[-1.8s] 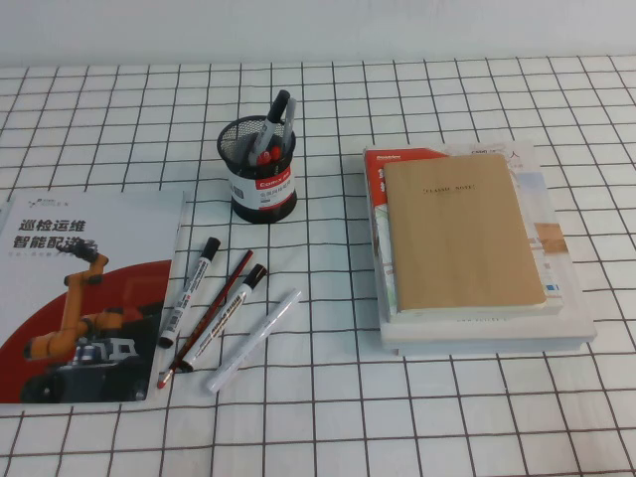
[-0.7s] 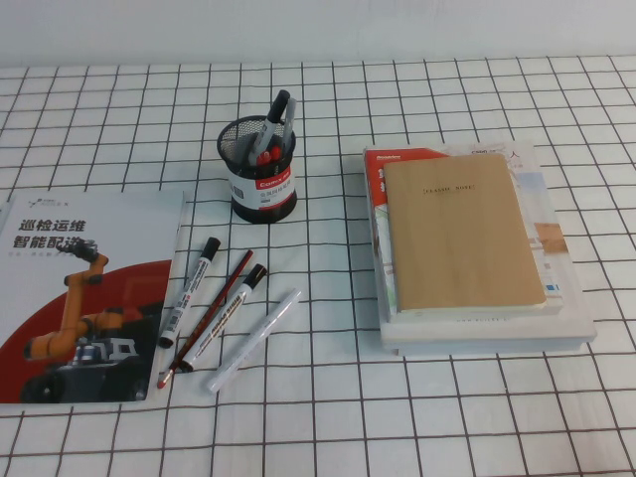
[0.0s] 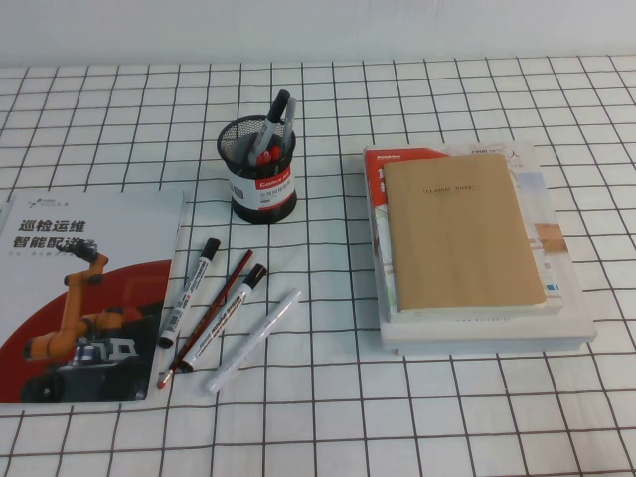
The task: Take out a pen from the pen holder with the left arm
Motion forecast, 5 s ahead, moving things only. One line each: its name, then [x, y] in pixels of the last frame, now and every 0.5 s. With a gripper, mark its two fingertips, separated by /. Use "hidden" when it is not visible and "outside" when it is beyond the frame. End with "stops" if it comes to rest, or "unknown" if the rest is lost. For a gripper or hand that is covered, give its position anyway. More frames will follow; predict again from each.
black robot gripper: outside [53, 378]/[50, 310] [135, 257]/[133, 205] [233, 265]/[237, 202] [250, 216]/[255, 164] [267, 167]/[273, 126] [280, 128]/[287, 96] [280, 126]/[287, 96] [282, 132]/[285, 101] [287, 140]/[283, 106] [291, 131]/[286, 101]

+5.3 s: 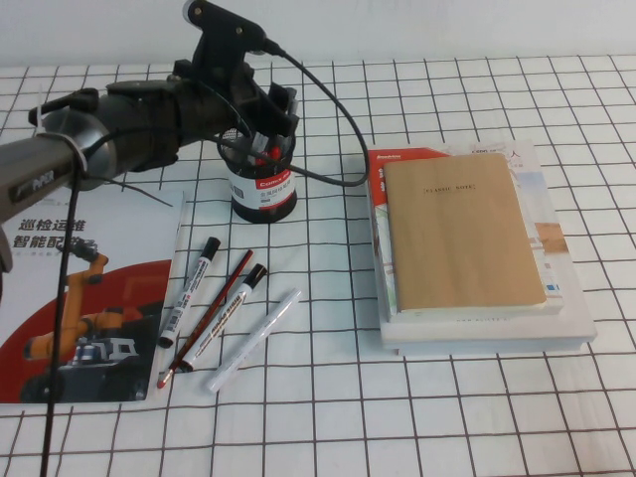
white marker with black cap: [261, 137] [256, 123] [251, 109] [241, 102] [211, 120] [174, 147] [102, 210] [86, 331] [189, 340] [218, 315] [228, 324]
black robot gripper: [293, 125]/[289, 98] [293, 111]/[285, 79] [292, 96]/[281, 60] [287, 83]/[271, 43] [261, 74]/[238, 35] [227, 78]/[198, 39] [163, 134]/[132, 89] [154, 262]/[121, 219] [273, 296]/[251, 264] [302, 276]/[278, 253] [311, 291]/[288, 267]

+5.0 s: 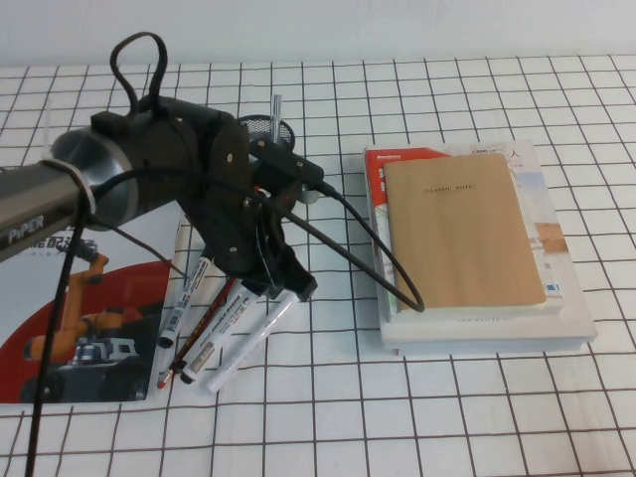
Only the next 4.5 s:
black robot gripper: [311, 291]/[288, 267] [316, 293]/[293, 269] [314, 293]/[293, 262] [233, 348]/[225, 280] [152, 403]/[157, 298] [103, 436]/[116, 308] outside outside outside outside

